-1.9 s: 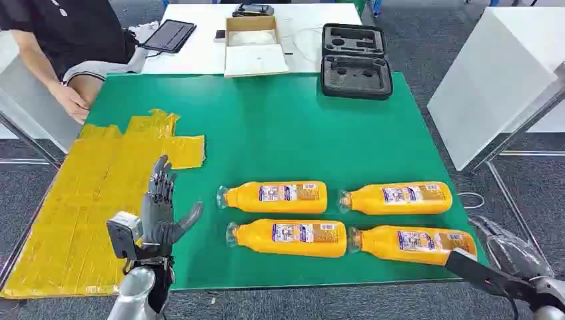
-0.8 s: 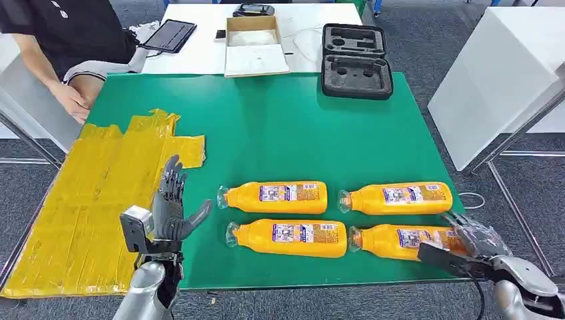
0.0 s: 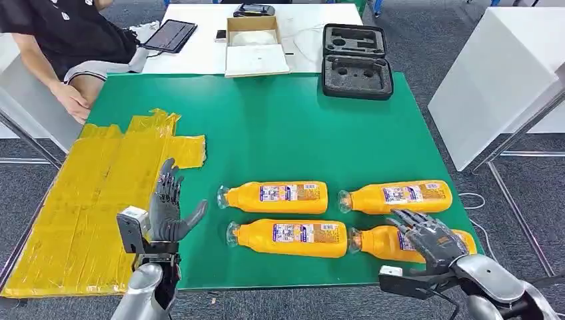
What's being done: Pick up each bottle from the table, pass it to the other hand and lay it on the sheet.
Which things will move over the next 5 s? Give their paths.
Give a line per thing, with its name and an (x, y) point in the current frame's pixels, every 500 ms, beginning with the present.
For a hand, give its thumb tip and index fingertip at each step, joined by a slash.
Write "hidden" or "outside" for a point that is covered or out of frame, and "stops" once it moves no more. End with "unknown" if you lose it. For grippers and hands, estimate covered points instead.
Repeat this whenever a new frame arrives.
orange juice bottle: (415, 245) (415, 245) (416, 245) (417, 245) (417, 245) (417, 244) (411, 244) (404, 243) (397, 243) (385, 218) (380, 187)
orange juice bottle: (290, 238) (290, 238) (290, 238) (290, 238) (290, 238) (290, 238) (285, 238) (280, 238) (275, 238) (264, 238) (262, 238)
left robot hand: (206, 202)/(171, 159) (205, 204)/(171, 163) (208, 206)/(175, 166) (209, 208)/(177, 168) (210, 209)/(178, 169) (211, 209)/(179, 170) (212, 210)/(180, 171) (213, 211)/(181, 172) (214, 211)/(183, 173) (214, 213)/(182, 174) (219, 211)/(186, 168)
right robot hand: (395, 270)/(388, 218) (402, 273)/(401, 228) (417, 268)/(422, 225) (425, 265)/(435, 224) (424, 264)/(435, 224) (422, 264)/(434, 224) (417, 263)/(428, 226) (411, 262)/(420, 227) (404, 261)/(411, 229) (397, 242)/(404, 205) (385, 225)/(406, 182)
human hand on the right: outside outside outside (146, 7)/(152, 15) (147, 20)/(148, 29) (148, 33)/(145, 42) outside outside outside outside outside

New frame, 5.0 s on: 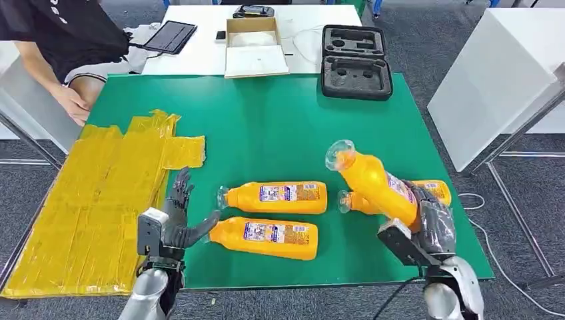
orange juice bottle: (380, 187) (328, 170) (304, 158) (284, 148) (250, 160) (228, 169) (225, 175) (227, 177) (209, 167) (172, 154) (138, 152)
left robot hand: (219, 211)/(186, 168) (243, 202)/(222, 140) (257, 193)/(244, 119) (267, 191)/(251, 116) (258, 189)/(241, 115) (252, 189)/(234, 115) (249, 196)/(232, 125) (252, 198)/(228, 145) (233, 180)/(207, 143) (192, 174)/(171, 132) (157, 174)/(152, 133)
right robot hand: (385, 225)/(406, 182) (326, 203)/(347, 167) (301, 190)/(326, 156) (282, 179)/(308, 143) (256, 194)/(270, 150) (240, 205)/(247, 157) (239, 213)/(244, 169) (241, 220)/(253, 173) (244, 233)/(248, 162) (286, 214)/(313, 139) (318, 203)/(362, 133)
human hand on the left: (89, 107)/(88, 121) (89, 107)/(88, 121) (81, 65)/(82, 79) (111, 33)/(119, 46) (90, 19)/(106, 24) (122, 59)/(129, 68) (122, 54)/(129, 62) (112, 14)/(117, 24) (151, 32)/(159, 22) (152, 11)/(163, 5) (147, 3)/(158, 3)
human hand on the right: outside (115, 28)/(128, 38) (120, 38)/(129, 46) (120, 38)/(125, 46) (127, 16)/(134, 21) (138, 40)/(145, 45) (132, 50)/(142, 49) (121, 63)/(131, 67) (110, 66)/(118, 71) stops

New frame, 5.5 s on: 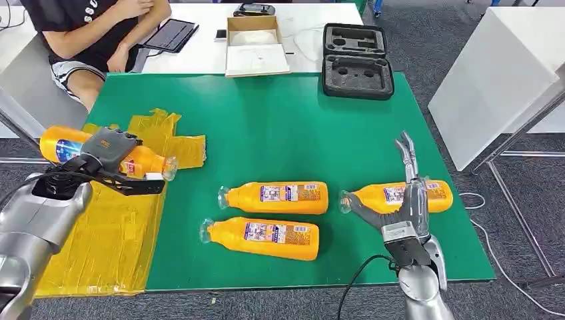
orange juice bottle: (106, 154) (97, 164) (102, 185) (114, 190) (125, 195) (129, 197) (132, 197) (135, 198) (135, 198) (135, 198) (138, 191)
black smartphone: (226, 34) (226, 34) (226, 34) (226, 34) (226, 34) (226, 34) (226, 34) (226, 34) (218, 25) stops
left robot hand: (125, 175)/(137, 138) (117, 184)/(128, 149) (121, 203)/(130, 165) (133, 209)/(142, 171) (145, 215)/(155, 176) (150, 216)/(162, 178) (154, 217)/(168, 179) (157, 217)/(175, 179) (157, 218)/(175, 176) (157, 218)/(175, 173) (159, 213)/(177, 168)
right robot hand: (345, 195)/(403, 132) (345, 194)/(403, 133) (343, 194)/(394, 133) (343, 195)/(393, 134) (343, 196)/(392, 135) (342, 196)/(391, 136) (341, 196)/(389, 137) (341, 195)/(388, 138) stops
human hand on the left: (144, 2)/(153, 5) (154, 39)/(160, 32) (185, 12)/(194, 19) (185, 23)/(192, 30) (184, 34)/(190, 41) (194, 35)/(201, 42) (207, 35)/(214, 39) (221, 34)/(228, 37) (209, 28)/(225, 33) (201, 23)/(224, 30) (202, 20)/(226, 29)
human hand on the right: (109, 66)/(117, 72) (116, 67)/(124, 72) (116, 67)/(124, 72) (120, 60)/(127, 66) (124, 53)/(130, 60) (125, 51)/(131, 58) (125, 51)/(131, 58) (125, 51)/(131, 58) outside outside outside

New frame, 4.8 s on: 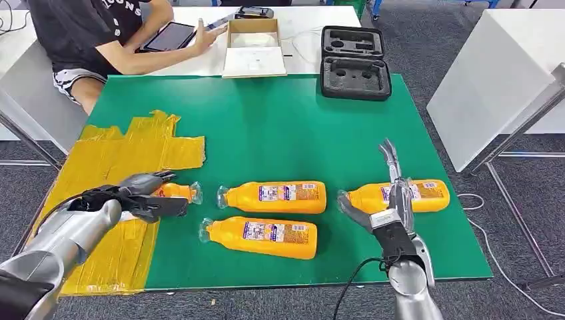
orange juice bottle: (135, 198) (143, 182) (150, 165) (145, 174) (149, 154) (160, 114) (171, 73) (173, 65) stops
left robot hand: (157, 218)/(175, 173) (162, 204)/(179, 159) (168, 190)/(184, 145) (196, 203)/(211, 148) (206, 215)/(215, 148) (203, 227)/(203, 147) (200, 239)/(191, 145) (210, 225)/(186, 138) (213, 220)/(187, 136) stops
right robot hand: (340, 196)/(386, 140) (340, 197)/(385, 140) (340, 198)/(384, 141) (352, 210)/(383, 150) (379, 208)/(397, 153) (416, 197)/(421, 152) (452, 186)/(445, 151) (466, 204)/(459, 170) (438, 209)/(435, 173) (400, 210)/(402, 171) (379, 210)/(385, 175)
human hand on the left: (200, 19)/(226, 28) (203, 21)/(226, 30) (207, 23)/(225, 32) (154, 111)/(131, 132) (142, 123)/(113, 144) (155, 85)/(145, 99) (169, 47)/(177, 53) (209, 33)/(218, 40) (218, 30)/(227, 37) stops

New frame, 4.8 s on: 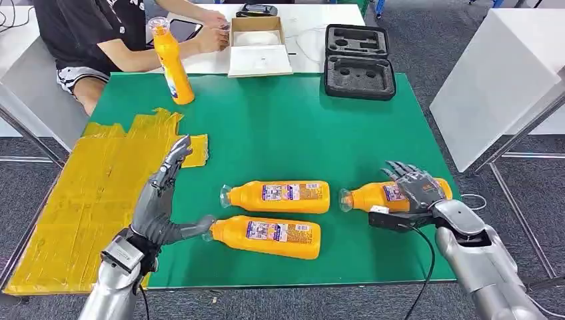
orange juice bottle: (398, 195) (398, 196) (398, 196) (399, 196) (400, 194) (403, 193) (404, 184) (402, 161) (396, 142) (375, 140) (332, 142)
left robot hand: (215, 219)/(189, 137) (216, 217)/(192, 137) (216, 217)/(193, 138) (219, 217)/(196, 139) (223, 215)/(202, 138) (225, 213)/(206, 137) (228, 211)/(211, 137) (236, 207)/(222, 136) (244, 203)/(231, 134) (247, 200)/(236, 133) (254, 199)/(245, 132)
right robot hand: (378, 210)/(382, 170) (381, 209)/(388, 175) (385, 207)/(394, 172) (390, 206)/(401, 173) (399, 205)/(411, 180) (404, 205)/(418, 183) (400, 199)/(421, 176) (385, 181)/(424, 156) (369, 166)/(422, 140) (349, 166)/(400, 143) (310, 174)/(355, 149)

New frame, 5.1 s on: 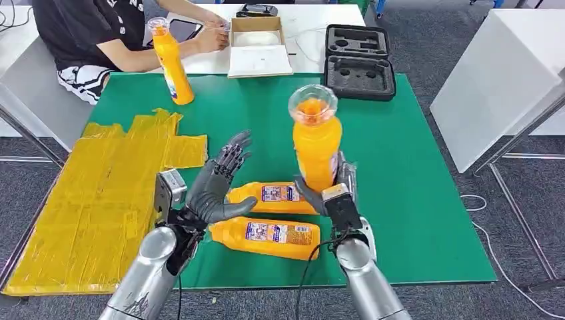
orange juice bottle: (316, 144) (252, 168) (238, 174) (230, 177) (225, 176) (222, 175) (189, 159) (174, 145) (161, 143) (148, 157) (139, 164)
left robot hand: (256, 200)/(248, 132) (251, 197)/(237, 133) (249, 201)/(238, 133) (245, 202)/(235, 135) (240, 198)/(222, 149) (237, 196)/(216, 149) (208, 172)/(175, 136) (192, 164)/(174, 121) (177, 163)/(173, 118) (166, 174)/(168, 134) (159, 179)/(159, 141)
right robot hand: (297, 179)/(339, 152) (255, 207)/(274, 161) (244, 215)/(260, 166) (237, 218)/(250, 170) (233, 217)/(247, 171) (232, 220)/(244, 168) (256, 208)/(280, 140) (282, 202)/(305, 132) (299, 195)/(321, 123) (300, 188)/(322, 115) (298, 187)/(321, 115)

